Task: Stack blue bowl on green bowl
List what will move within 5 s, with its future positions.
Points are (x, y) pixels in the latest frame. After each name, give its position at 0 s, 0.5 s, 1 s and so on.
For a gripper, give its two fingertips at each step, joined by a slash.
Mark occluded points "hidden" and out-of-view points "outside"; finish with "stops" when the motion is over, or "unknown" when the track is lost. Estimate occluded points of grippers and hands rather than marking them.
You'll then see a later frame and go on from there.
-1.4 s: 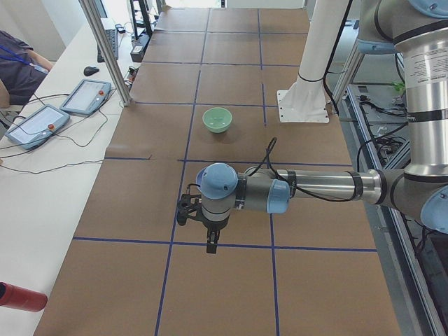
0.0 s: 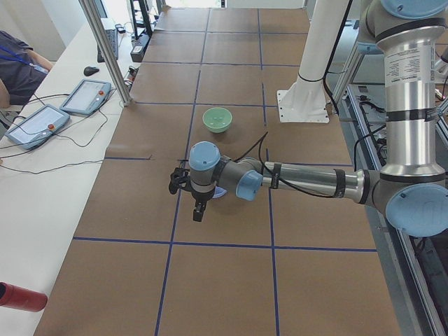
blue bowl: (212, 183) (212, 183) (212, 183) (209, 172) (204, 153) (199, 133) (205, 122) (212, 115) (215, 116) stops
black robot gripper: (197, 221)/(199, 215) (202, 214)/(203, 207) (207, 206)/(208, 198) (208, 190)/(209, 184) (207, 168)/(207, 163) (205, 146)/(205, 142) (214, 132)/(212, 129) (223, 122)/(221, 120) (224, 123)/(222, 121) stops

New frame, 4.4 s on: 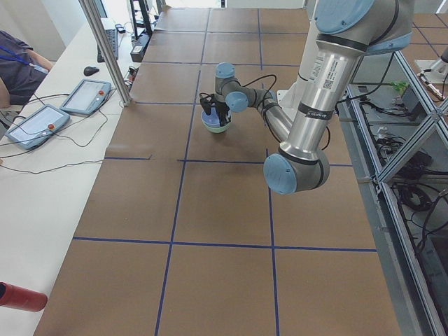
black robot gripper: (225, 125)/(223, 122) (225, 125)/(223, 121) (224, 127)/(221, 123) (205, 161)/(206, 155) (208, 192)/(209, 186) (212, 224)/(213, 217) (215, 255)/(217, 248) stops

